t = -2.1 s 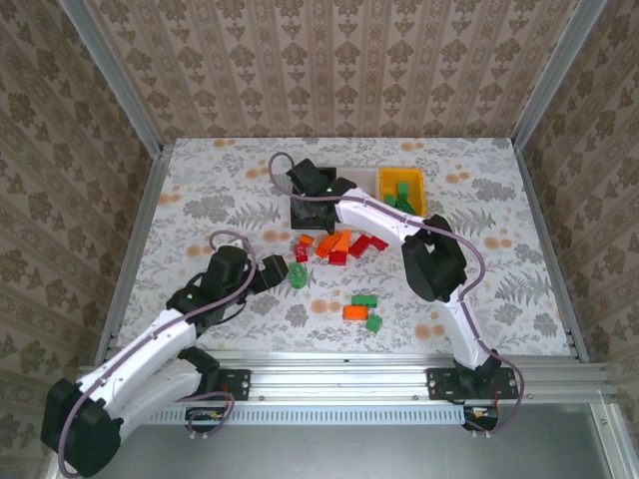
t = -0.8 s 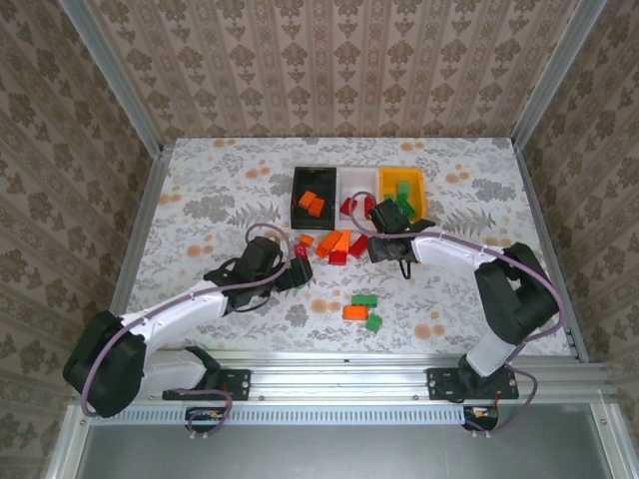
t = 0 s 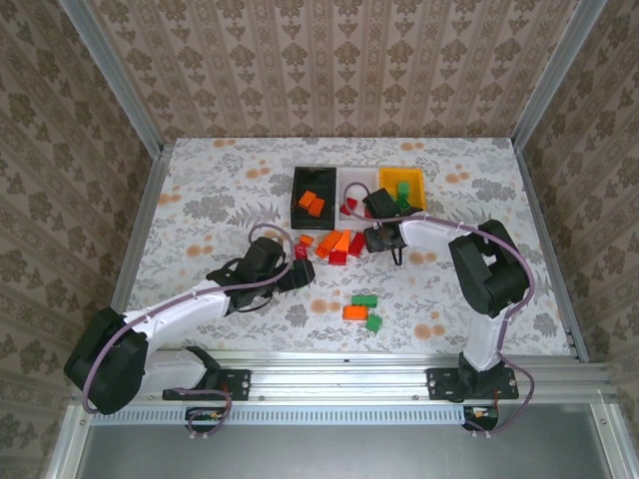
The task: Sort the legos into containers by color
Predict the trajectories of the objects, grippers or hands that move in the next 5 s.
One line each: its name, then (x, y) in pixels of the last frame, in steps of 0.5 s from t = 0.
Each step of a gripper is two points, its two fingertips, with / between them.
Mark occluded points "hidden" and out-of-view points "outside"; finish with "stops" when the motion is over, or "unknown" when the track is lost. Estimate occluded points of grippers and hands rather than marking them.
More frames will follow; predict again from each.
robot's left gripper: (281, 279)/(309, 271) (281, 279)/(309, 271) (275, 274)/(303, 266) (258, 289)/(287, 278) (260, 288)/(289, 277) (266, 290)/(295, 279) (265, 285)/(294, 274) (265, 286)/(293, 275) stops
robot's right gripper: (373, 242)/(388, 238) (367, 246)/(377, 242) (357, 220)/(368, 217) (351, 192)/(364, 189) (350, 211)/(370, 206) (358, 247)/(381, 246) (355, 238)/(377, 240) (350, 235)/(372, 237) (354, 243)/(375, 244) (371, 252)/(382, 252) (361, 227)/(371, 226)

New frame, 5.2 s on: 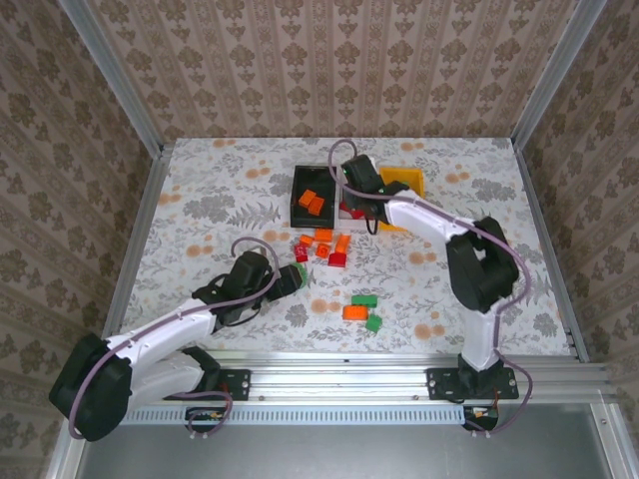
long green brick: (364, 300) (364, 300) (364, 300) hidden hidden hidden hidden hidden hidden hidden (410, 194)
robot's left gripper: (266, 287)/(295, 276) (268, 285)/(298, 274) (280, 281)/(307, 273) (283, 274)/(311, 267) (279, 276)/(308, 269) (278, 281)/(307, 274) (277, 284)/(306, 277) (277, 284)/(306, 277) (277, 284)/(306, 277) (275, 278)/(305, 271) (271, 279)/(300, 272)
robot's right gripper: (353, 194)/(363, 193) (352, 191)/(371, 188) (357, 250)/(376, 245) (360, 263)/(382, 258) (358, 299)/(389, 297) (349, 303)/(382, 300) (353, 299)/(379, 298) (353, 298)/(377, 297) (352, 284)/(373, 283) (385, 198)/(406, 201) (387, 174)/(410, 178)

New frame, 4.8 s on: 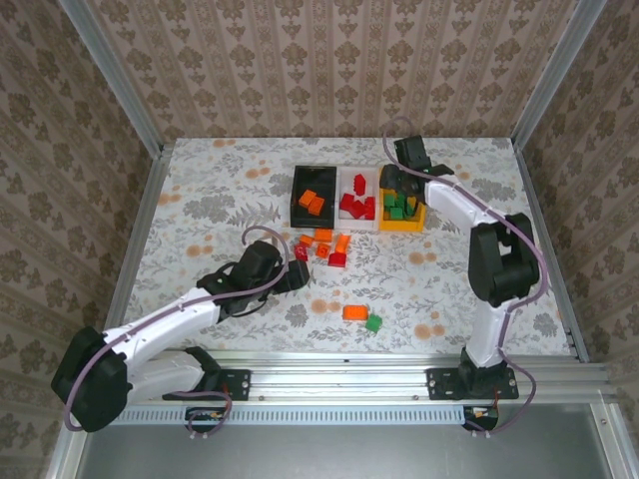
square green brick: (373, 322) (373, 322) (373, 322) (373, 322) hidden hidden hidden hidden hidden (401, 201) (402, 201)
robot's left gripper: (273, 278)/(302, 271) (270, 280)/(300, 272) (273, 280)/(303, 273) (274, 282)/(303, 275) (272, 284)/(302, 277) (272, 285)/(301, 278) (273, 284)/(302, 277) (265, 283)/(295, 274) (254, 296)/(283, 283) stops
robot's right gripper: (389, 178)/(408, 182) (388, 171)/(414, 175) (359, 254)/(386, 250) (367, 325)/(395, 322) (360, 325)/(383, 323) (371, 321)/(384, 319) (382, 294)/(393, 293) (375, 239)/(386, 239) (389, 213)/(400, 214) (391, 184)/(402, 186) (387, 192)/(409, 194)

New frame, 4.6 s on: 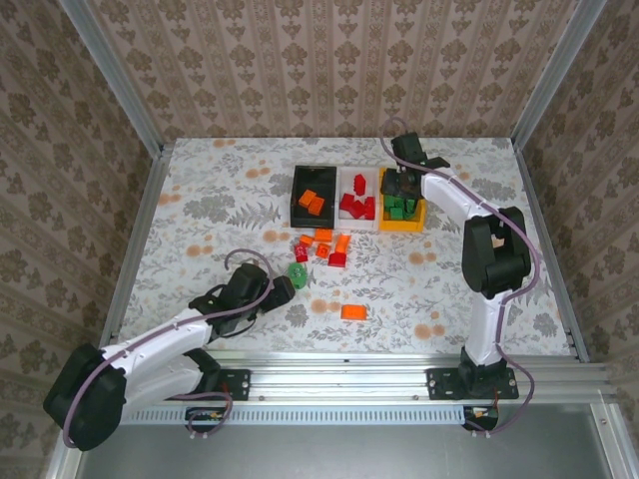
large orange brick: (353, 312) (353, 312) (353, 312) hidden hidden hidden (329, 231) (321, 224) (311, 216) (303, 210) (303, 210)
robot's left gripper: (258, 300)/(287, 287) (258, 298)/(286, 286) (253, 291)/(282, 278) (264, 289)/(292, 278) (270, 287)/(299, 277) (270, 285)/(298, 274) (269, 289)/(297, 278) (261, 292)/(289, 280) (256, 296)/(285, 284) (257, 296)/(286, 285) (248, 279)/(277, 265)
robot's right gripper: (389, 187)/(405, 189) (375, 203)/(396, 203) (356, 266)/(377, 259) (348, 310)/(369, 296) (356, 321)/(378, 304) (350, 300)/(361, 293) (339, 264)/(348, 260) (315, 205)/(324, 201) (304, 199)/(320, 190) (319, 219)/(337, 211) (311, 264)/(334, 254)

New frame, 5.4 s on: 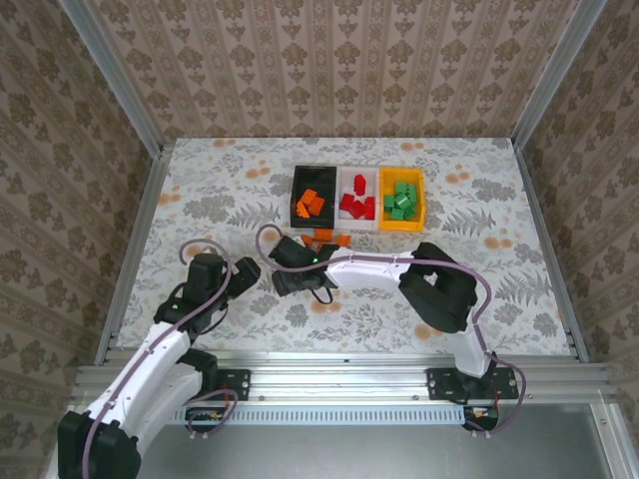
robot's left gripper: (226, 287)/(252, 267) (233, 293)/(258, 274) (247, 287)/(273, 270) (294, 271)/(322, 262) (298, 274)/(327, 266) (291, 269)/(321, 262) (264, 279)/(294, 268) (252, 288)/(281, 275) (251, 291)/(280, 278) stops
robot's right gripper: (283, 282)/(308, 272) (297, 276)/(309, 271) (310, 254)/(323, 249) (380, 196)/(394, 196) (395, 183)/(407, 184) (390, 181)/(410, 182) (341, 238)/(364, 237) (329, 255)/(351, 253) (331, 258)/(352, 255) (335, 259)/(350, 257) (339, 268)/(358, 265)

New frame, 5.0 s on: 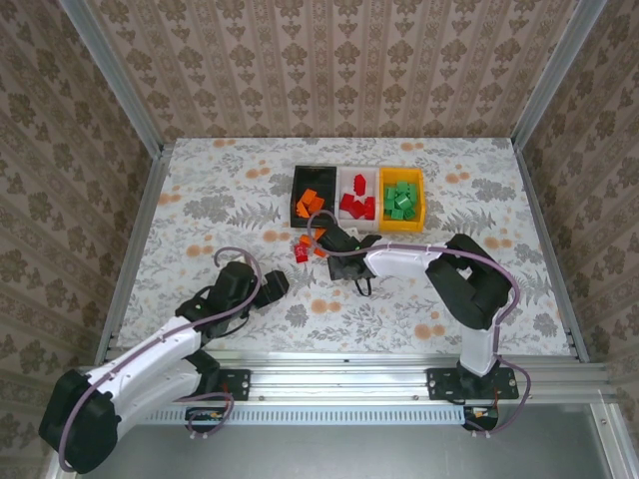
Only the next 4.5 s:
robot's left gripper: (253, 293)/(282, 280) (256, 291)/(284, 278) (256, 292)/(284, 279) (256, 294)/(284, 281) (258, 290)/(286, 277) (270, 271)/(298, 262) (292, 248)/(312, 244) (294, 252)/(307, 250) (296, 250)/(306, 249) (345, 202)/(355, 203)
robot's right gripper: (339, 268)/(358, 264) (345, 280)/(369, 272) (345, 275)/(367, 265) (347, 263)/(359, 258) (353, 214)/(364, 211) (353, 189)/(371, 185) (364, 198)/(387, 194) (370, 213)/(392, 209) (371, 216)/(393, 213) (400, 236)/(422, 239)

